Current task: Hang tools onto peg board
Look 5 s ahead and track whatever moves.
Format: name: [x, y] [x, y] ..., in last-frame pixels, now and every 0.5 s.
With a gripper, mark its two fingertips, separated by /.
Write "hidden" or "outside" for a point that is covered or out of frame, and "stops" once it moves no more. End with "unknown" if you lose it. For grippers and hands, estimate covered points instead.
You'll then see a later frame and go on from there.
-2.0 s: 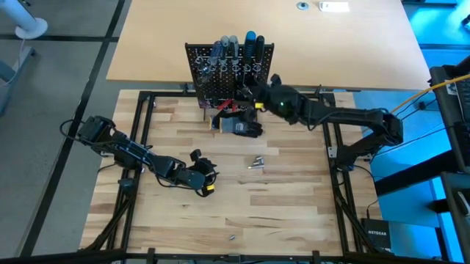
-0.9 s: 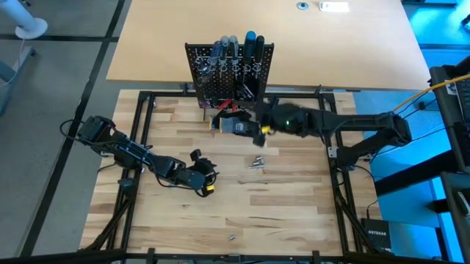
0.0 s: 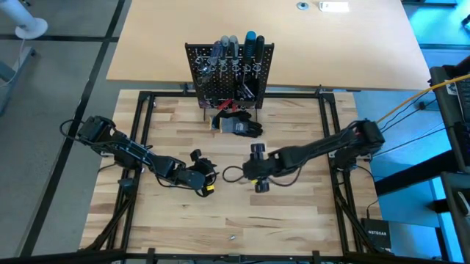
robot's right gripper: [249, 173]/[248, 162] [254, 175]/[253, 169] [257, 171]/[257, 166] [258, 172]/[258, 169] [251, 169]/[251, 167] [239, 143]/[239, 140] [237, 99]/[238, 96] [244, 91]/[246, 86] [246, 114]/[249, 105] [254, 153]/[254, 144] [258, 166]/[258, 158]

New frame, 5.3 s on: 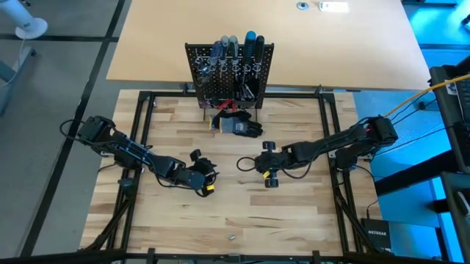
robot's right gripper: [258, 170]/[258, 162] [257, 168]/[257, 160] [256, 170]/[256, 162] [256, 167]/[256, 164] [251, 164]/[252, 161] [240, 141]/[240, 138] [243, 99]/[244, 96] [247, 96]/[251, 89] [249, 120]/[253, 109] [254, 153]/[254, 142] [258, 160]/[258, 150]

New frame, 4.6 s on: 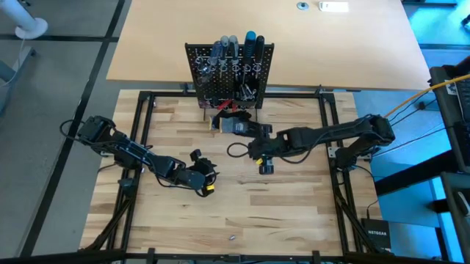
robot's right gripper: [254, 155]/[254, 144] [258, 160]/[258, 150] [257, 165]/[257, 156] [257, 165]/[257, 158] [257, 162]/[256, 159] [258, 162]/[257, 154] [259, 162]/[258, 154] [259, 160]/[258, 154] [258, 158]/[258, 154] [254, 148]/[254, 145] [242, 118]/[243, 113]

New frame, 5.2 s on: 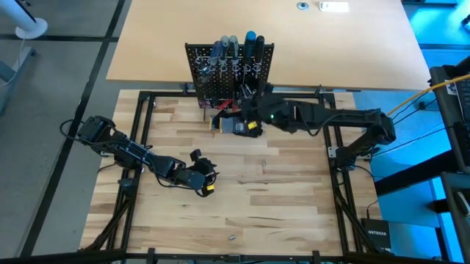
robot's right gripper: [241, 104]/[242, 100] [247, 89]/[250, 84] [246, 99]/[252, 87] [250, 142]/[254, 130] [248, 166]/[249, 155] [263, 163]/[269, 154] [261, 165]/[268, 158] [260, 167]/[267, 161] [261, 167]/[266, 162] [262, 166]/[264, 164] [259, 163]/[261, 161]

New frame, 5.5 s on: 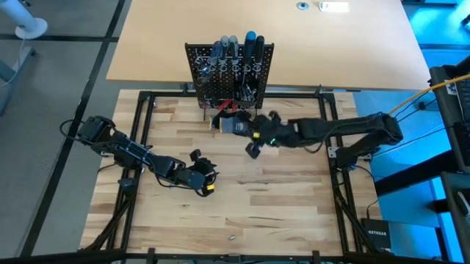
robot's left gripper: [217, 166]/[219, 172] [217, 166]/[219, 172] [217, 166]/[219, 172] [217, 166]/[219, 172] [213, 169]/[215, 175] [175, 183]/[178, 188] [163, 180]/[169, 186] [167, 182]/[174, 187] stops
robot's right gripper: [246, 135]/[249, 132] [243, 99]/[247, 95] [246, 88]/[250, 85] [244, 90]/[252, 83] [252, 147]/[256, 136] [255, 191]/[257, 180] stops

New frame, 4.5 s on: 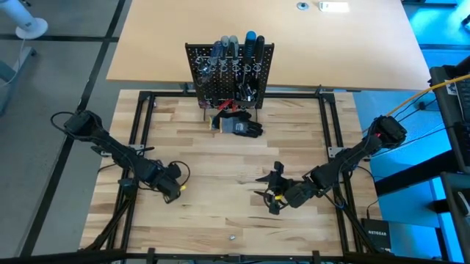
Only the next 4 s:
robot's left gripper: [169, 180]/[172, 186] [170, 182]/[171, 187] [173, 183]/[174, 185] [208, 159]/[209, 161] [228, 109]/[230, 111] [237, 88]/[239, 90] [243, 86]/[246, 89] [235, 91]/[239, 98] [192, 134]/[195, 142]

